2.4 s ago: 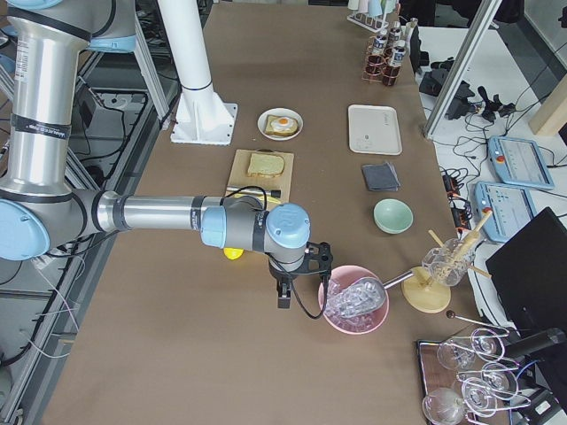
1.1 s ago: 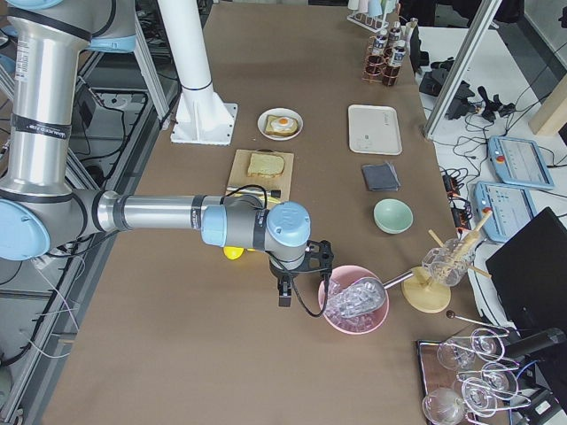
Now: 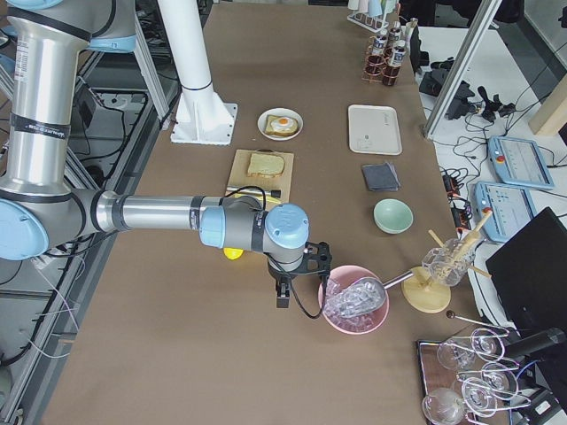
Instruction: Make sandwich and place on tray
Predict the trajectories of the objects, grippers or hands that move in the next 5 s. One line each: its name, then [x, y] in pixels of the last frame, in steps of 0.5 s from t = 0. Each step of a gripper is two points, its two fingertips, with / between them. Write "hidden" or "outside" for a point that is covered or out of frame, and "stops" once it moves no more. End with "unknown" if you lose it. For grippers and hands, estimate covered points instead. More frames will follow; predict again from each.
robot's right gripper: [283, 268]/[282, 300] [283, 268]/[282, 299] [283, 268]/[282, 299] [284, 267]/[283, 299] [284, 266]/[283, 298] [274, 264]/[272, 295] [287, 236]/[287, 266] [294, 195]/[291, 221] [286, 165]/[281, 188] [275, 157]/[272, 178] [268, 159]/[265, 178]

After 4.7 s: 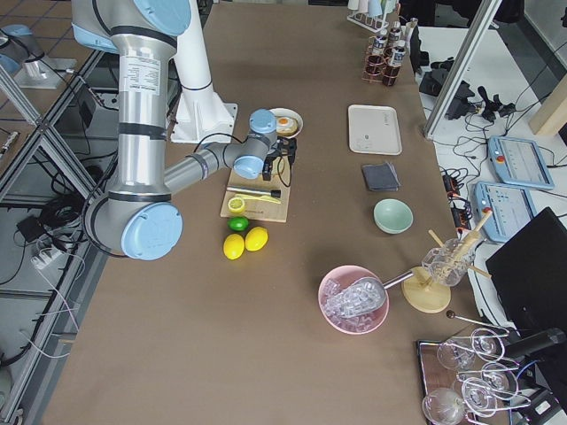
plain bread slice: [266, 165] [266, 165] [266, 165] [269, 155] [272, 144] [275, 134] [278, 130] [282, 127] [285, 125] stops
robot's right gripper: [271, 157]/[269, 178] [265, 160]/[263, 179] [264, 164]/[262, 182] [265, 168]/[263, 178] [267, 160]/[267, 162] [273, 137]/[273, 139] [273, 123]/[272, 124] [273, 120]/[272, 122] [276, 119]/[276, 120] [278, 120]/[278, 121] [280, 114]/[278, 126]

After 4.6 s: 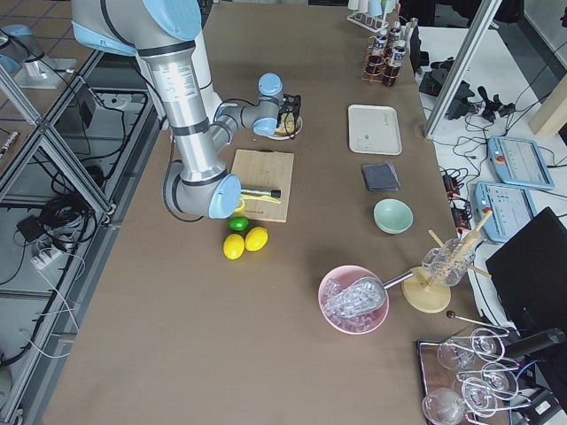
robot's left gripper: outside outside outside/[300, 1] [294, 18]/[296, 21] [288, 48]/[291, 50] [288, 75]/[291, 80] [289, 90]/[291, 95] [283, 100]/[285, 105] [281, 104]/[282, 108] stops
robot's right gripper: [278, 120]/[278, 122] [280, 113]/[278, 127] [280, 112]/[277, 132] [284, 115]/[280, 135] [289, 117]/[285, 138] [291, 121]/[286, 142] [293, 124]/[288, 146] stops

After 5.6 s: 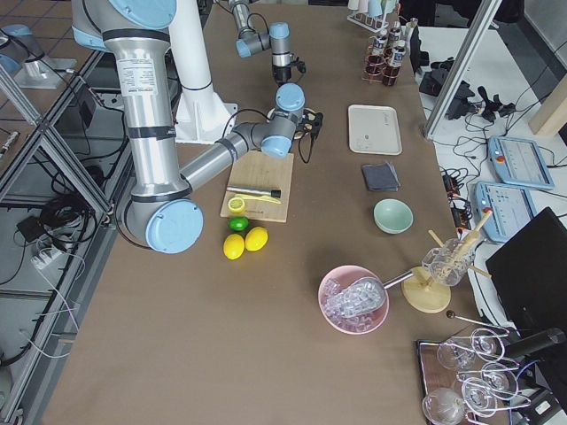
plain bread slice: [299, 116] [328, 106] [360, 108] [391, 109] [389, 113] [385, 118] stops
round white plate: [289, 121] [315, 113] [347, 115] [380, 116] [378, 120] [374, 124] stops
bread slice with fried egg: hidden [316, 116] [348, 117] [380, 119] [378, 123] [374, 128] stops
robot's left gripper: [287, 103]/[287, 103] [309, 96]/[310, 96] [348, 97]/[348, 97] [367, 102]/[367, 102] [362, 108]/[363, 108] [354, 99]/[359, 102] [342, 76]/[346, 81] [334, 37]/[334, 45] [333, 9]/[328, 17] outside outside
robot's right gripper: [295, 125]/[289, 147] [298, 126]/[292, 147] [300, 128]/[293, 150] [298, 133]/[292, 156] [299, 136]/[293, 158] [305, 137]/[299, 160] [323, 157]/[321, 181] [337, 189]/[339, 215] [337, 226]/[343, 254] [325, 260]/[334, 292] [318, 268]/[328, 300]

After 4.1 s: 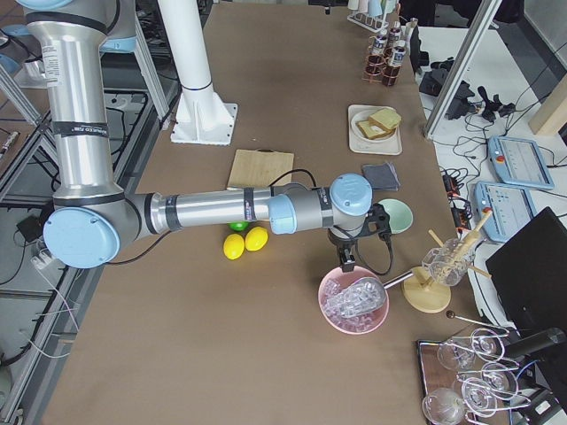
robot's left gripper: [331, 4]/[326, 12] outside outside outside stops
robot's right gripper: [335, 235]/[342, 264] [322, 264]/[332, 296] [318, 268]/[328, 300] [318, 268]/[328, 300] [317, 270]/[327, 302] [314, 270]/[322, 303] [311, 273]/[317, 307] [314, 268]/[321, 301] [311, 267]/[319, 300] [307, 269]/[314, 302] [305, 268]/[311, 301]

